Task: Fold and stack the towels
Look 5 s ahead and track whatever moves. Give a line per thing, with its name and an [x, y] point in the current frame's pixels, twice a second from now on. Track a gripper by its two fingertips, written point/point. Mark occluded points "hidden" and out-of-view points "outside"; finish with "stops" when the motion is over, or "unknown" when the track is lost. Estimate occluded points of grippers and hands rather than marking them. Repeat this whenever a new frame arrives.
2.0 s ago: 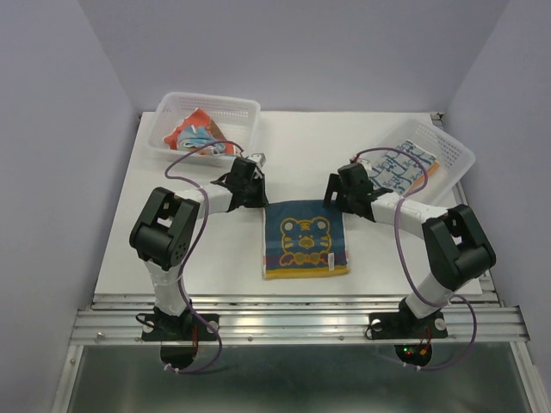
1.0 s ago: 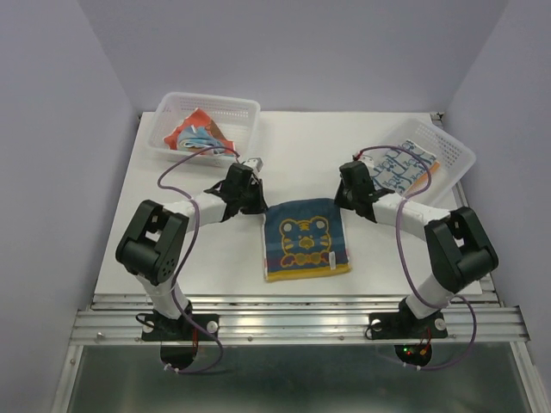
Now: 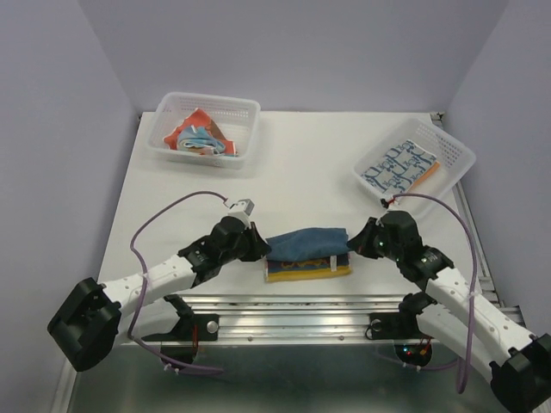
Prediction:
dark blue tiger towel: [307, 253] [307, 257] [307, 258] [307, 258] [307, 258] [308, 257] [315, 225] [345, 210] [377, 182] [391, 171] [397, 166]
robot's left gripper: [269, 247]/[269, 247] [266, 259]/[266, 259] [261, 271]/[274, 270] [250, 256]/[273, 253] [244, 253]/[268, 249] [241, 251]/[266, 248] [235, 249]/[261, 245] [234, 242]/[260, 237] [223, 231]/[251, 224] [212, 231]/[240, 221] [206, 230]/[233, 218]
robot's right gripper: [346, 243]/[346, 243] [347, 257]/[347, 257] [340, 266]/[354, 272] [336, 252]/[355, 256] [335, 259]/[351, 260] [343, 254]/[343, 254] [342, 207]/[342, 207] [374, 188]/[374, 188] [400, 152]/[400, 152] [421, 140]/[421, 140] [424, 137]/[424, 137]

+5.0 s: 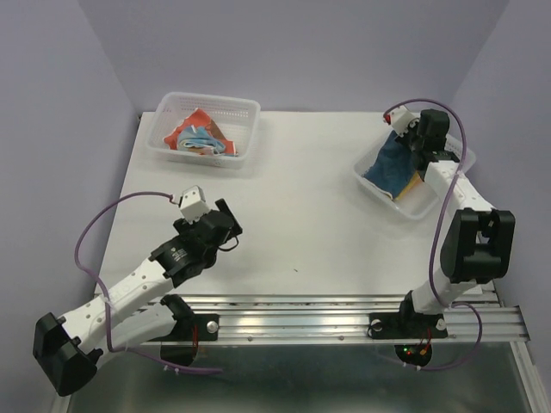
light blue polka-dot towel: [201, 140] [201, 140] [201, 140] [201, 140] [201, 140] [205, 139] [236, 115] [266, 126] [282, 194] [288, 222] [288, 222]
robot's left gripper: [206, 230]/[232, 218] [206, 227]/[232, 215] [200, 201]/[226, 187] [180, 137]/[206, 124] [191, 147]/[215, 138] [206, 144]/[206, 144] [200, 86]/[201, 86] [254, 147]/[272, 148] [235, 223]/[258, 217] [244, 224]/[267, 218] [258, 223]/[277, 219]
robot's right gripper: [424, 137]/[424, 137] [427, 140]/[428, 139] [413, 138]/[442, 125] [366, 126]/[393, 127] [356, 166]/[382, 172] [355, 170]/[381, 175] [357, 169]/[382, 173] [358, 178]/[383, 183] [321, 222]/[348, 220] [322, 249]/[347, 247] [317, 249]/[342, 244]

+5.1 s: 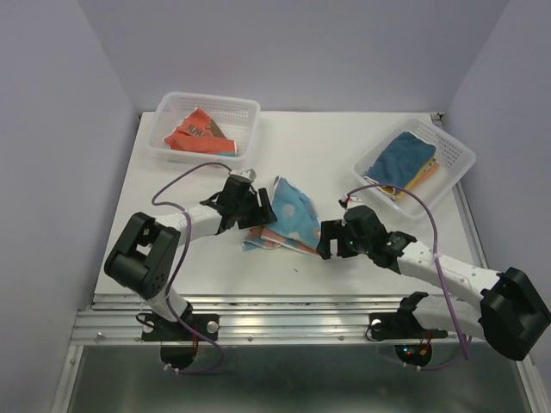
light blue polka-dot towel: [288, 222] [288, 221] [288, 220] [287, 220] [287, 218] [286, 214] [281, 202] [280, 209] [288, 237] [290, 221] [292, 205]
robot's left gripper: [260, 222]/[277, 219] [270, 220]/[270, 220] [267, 216]/[270, 216] [266, 213]/[271, 212] [271, 211]/[271, 211] [271, 196]/[271, 196] [260, 136]/[260, 136] [251, 160]/[251, 160] [254, 163]/[254, 163] [262, 143]/[262, 143] [266, 125]/[266, 125]
robot's right gripper: [317, 249]/[342, 245] [318, 252]/[338, 248] [313, 266]/[333, 258] [321, 262]/[329, 259] [321, 254]/[321, 254] [319, 244]/[319, 244] [329, 166]/[329, 166] [336, 179]/[336, 179] [342, 167]/[342, 167] [329, 143]/[329, 143] [337, 136]/[337, 136]

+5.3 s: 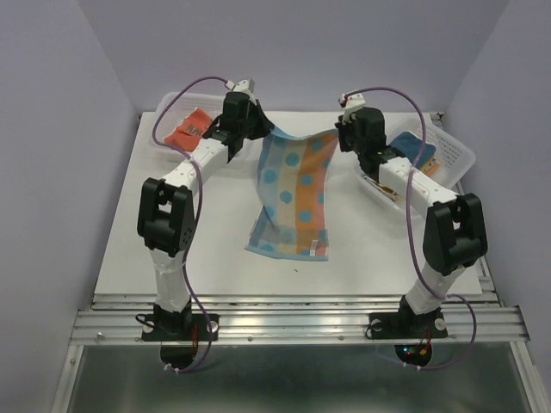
light blue polka-dot towel: [293, 195] [307, 180] [299, 194] [291, 208] [286, 217] [285, 220] [283, 223] [283, 229] [283, 234] stops
robot's left gripper: [273, 126]/[273, 126] [272, 133]/[272, 133] [275, 181]/[275, 181] [265, 155]/[265, 155] [259, 133]/[259, 133] [262, 137]/[262, 137] [256, 175]/[256, 175] [252, 216]/[252, 216] [251, 224]/[251, 224] [249, 242]/[249, 242] [237, 256]/[253, 248]
robot's right gripper: [339, 132]/[339, 132] [354, 126]/[354, 126] [381, 193]/[381, 193] [354, 140]/[354, 140] [332, 138]/[332, 138] [328, 137]/[328, 137] [322, 179]/[322, 179] [326, 207]/[326, 207] [328, 225]/[328, 225] [325, 252]/[325, 252] [320, 266]/[329, 262]

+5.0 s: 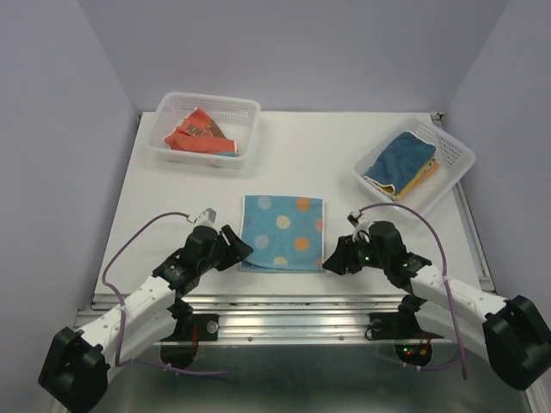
light blue polka-dot towel: [282, 234] [282, 234] [282, 234] [282, 234] [282, 234] [282, 233] [282, 234] [282, 241] [282, 249] stops
robot's left gripper: [238, 255]/[252, 248] [229, 243]/[251, 233] [228, 215]/[250, 206] [237, 205]/[250, 200] [244, 199]/[247, 198] [247, 199]/[247, 199] [244, 202]/[244, 202] [240, 218]/[240, 218] [238, 237]/[238, 237] [239, 248]/[239, 248] [224, 255]/[240, 243]
robot's right gripper: [320, 266]/[329, 262] [315, 243]/[333, 237] [310, 204]/[336, 204] [313, 200]/[336, 199] [317, 200]/[331, 200] [318, 198]/[319, 198] [314, 201]/[314, 201] [317, 221]/[317, 221] [316, 241]/[316, 241] [315, 255]/[315, 255] [311, 255]/[327, 250]

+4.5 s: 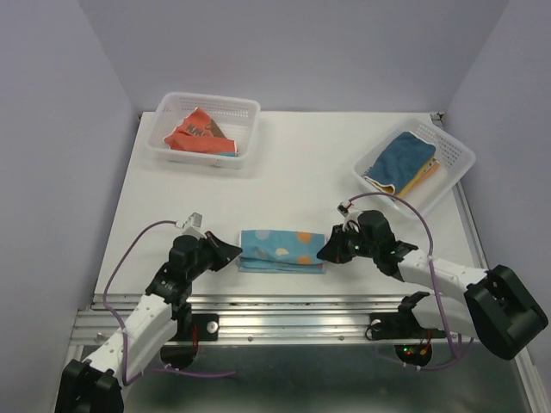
light blue polka-dot towel: [282, 251] [282, 251] [282, 251] [282, 251] [290, 248] [325, 229] [359, 197] [376, 181] [391, 170] [392, 164] [392, 162]
robot's left gripper: [240, 249]/[240, 249] [223, 254]/[240, 242] [218, 249]/[237, 236] [216, 246]/[236, 234] [216, 246]/[236, 234] [215, 243]/[235, 230] [214, 244]/[235, 231] [207, 240]/[228, 225] [203, 241]/[224, 225] stops
robot's right gripper: [315, 256]/[316, 255] [312, 255]/[328, 250] [309, 254]/[329, 253] [309, 249]/[320, 249] [322, 243]/[322, 243] [357, 205]/[357, 205] [386, 163]/[386, 163] [408, 145]/[408, 145] [422, 137]/[422, 137] [422, 128]/[422, 128] [416, 130]/[424, 123]

